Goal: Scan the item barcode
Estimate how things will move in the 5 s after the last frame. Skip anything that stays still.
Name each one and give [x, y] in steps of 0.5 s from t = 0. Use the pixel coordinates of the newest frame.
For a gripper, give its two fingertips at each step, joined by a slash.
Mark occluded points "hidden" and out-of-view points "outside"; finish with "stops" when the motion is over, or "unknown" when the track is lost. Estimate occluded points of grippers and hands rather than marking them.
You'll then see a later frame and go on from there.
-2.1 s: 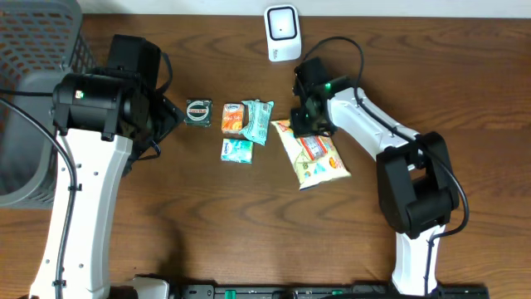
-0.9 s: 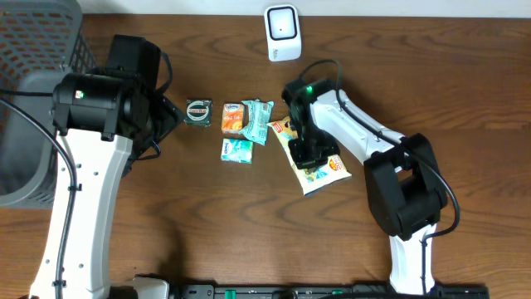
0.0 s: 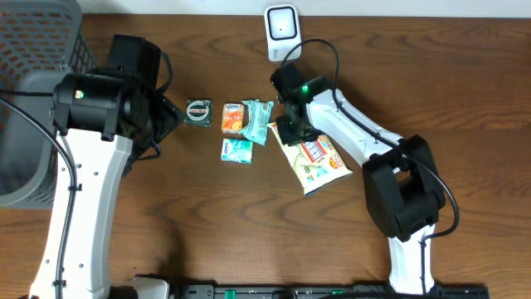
yellow snack bag: [311, 153] [312, 153] [312, 152] [312, 151] [308, 153] [295, 157] [295, 147] [295, 136] [290, 132] [282, 133] [284, 116]
long mint-green wipes packet: [257, 121] [257, 121] [257, 121] [257, 121] [257, 121] [257, 121] [255, 121] [253, 121] [249, 121] stops
teal tissue pack: [236, 150] [236, 150] [236, 150] [236, 150] [236, 150] [236, 150] [236, 150] [236, 150] [233, 153] [227, 157] [227, 157]
robot's right gripper: [292, 142]/[301, 140] [300, 163]/[313, 159] [293, 154]/[320, 146] [315, 122]/[348, 118] [304, 151]/[319, 148] [299, 152]/[299, 152] [304, 87]/[311, 88] [291, 128]/[321, 123] [290, 149]/[290, 149] [285, 141]/[285, 141] [285, 125]/[285, 125]

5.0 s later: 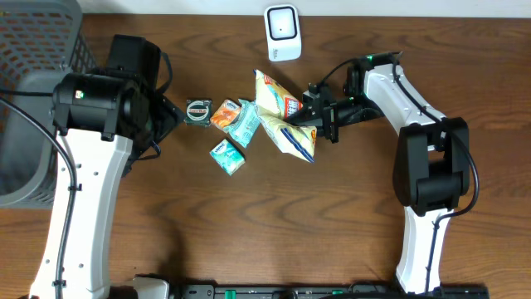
yellow snack bag: [284, 116] [284, 115] [279, 106] [278, 66] [285, 24] [310, 32] [354, 49] [411, 73] [468, 97] [480, 101] [480, 101]
robot's right gripper: [285, 125]/[285, 125] [285, 124]/[285, 124] [280, 128]/[280, 128] [280, 67]/[280, 67] [284, 21]/[285, 22] [290, 46]/[290, 47] [417, 66]/[418, 67] [449, 71]/[466, 91] [341, 74]/[357, 85] [250, 105]/[271, 103] [225, 114]/[249, 110]

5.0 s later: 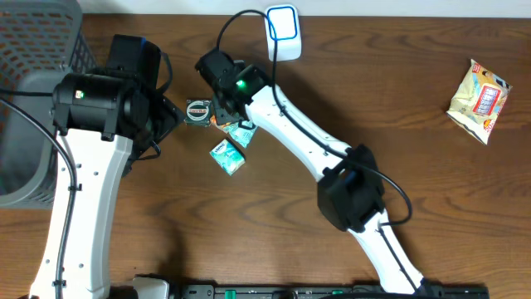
long mint-green wipes packet: [247, 123] [250, 132] [265, 136] [278, 139] [290, 141] [295, 142] [292, 147] [284, 144] [268, 122] [266, 117] [271, 116]
robot's right gripper: [225, 114]/[249, 110] [247, 132]/[256, 130] [268, 134]/[270, 134] [269, 119]/[271, 120] [291, 139]/[301, 145] [308, 130]/[325, 134] [292, 147]/[300, 147] [286, 154]/[286, 154] [272, 123]/[272, 123] [270, 116]/[270, 116] [276, 112]/[276, 112]

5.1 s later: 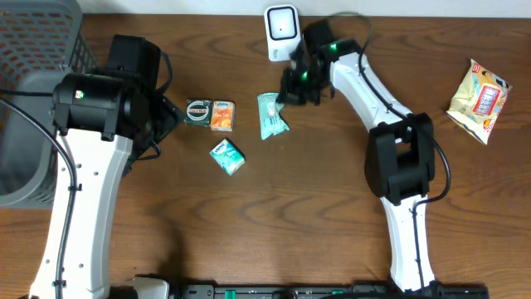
long mint-green wipes packet: [272, 115] [272, 115] [272, 115] [273, 116] [276, 91] [281, 49] [298, 21] [364, 45] [422, 68] [439, 82] [441, 82]
robot's right gripper: [277, 98]/[277, 98] [282, 62]/[298, 71] [258, 95]/[287, 100] [263, 118]/[279, 118] [269, 78]/[271, 78] [283, 11]/[284, 11] [276, 30]/[278, 30] [305, 35]/[306, 36] [422, 63]/[442, 69] [405, 70]/[432, 80] [332, 65]/[347, 70]

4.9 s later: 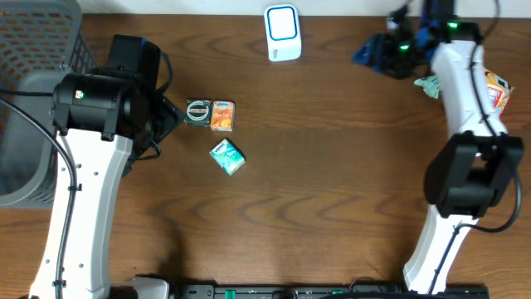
teal tissue pack: [227, 157] [227, 157] [229, 158] [231, 160] [261, 154] [272, 152] [273, 146] [289, 128] [299, 119] [293, 121] [303, 107]
robot's right gripper: [352, 58]/[369, 67] [250, 132]/[267, 125] [227, 155]/[241, 147] [237, 160]/[237, 160] [276, 150]/[293, 147] [266, 154]/[282, 150] [275, 153]/[275, 153] [294, 124]/[294, 124] [304, 119]/[304, 119] [295, 123]/[295, 123] [306, 103]/[308, 102]

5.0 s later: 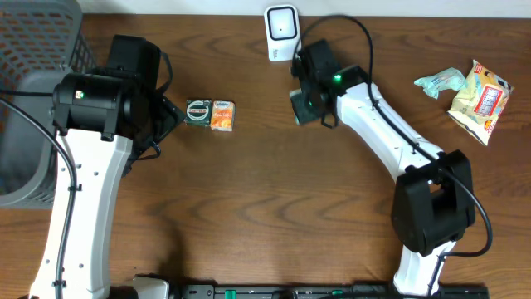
teal tissue pack: [303, 107] [286, 43] [278, 34] hidden hidden [460, 89] stops
orange tissue pack: [222, 115] [222, 115] [222, 115] [222, 115] [222, 115] [222, 115] [222, 115] [222, 115] [223, 116] [225, 117] [243, 113]
robot's right gripper: [306, 103]/[308, 102] [297, 24]/[299, 24] [291, 20]/[291, 20] [305, 22]/[305, 22] [446, 47]/[447, 47] [456, 68]/[481, 72] [377, 38]/[397, 44] [249, 74]/[268, 70] [223, 112]/[243, 110] [221, 120]/[228, 120] [246, 119]/[246, 119]

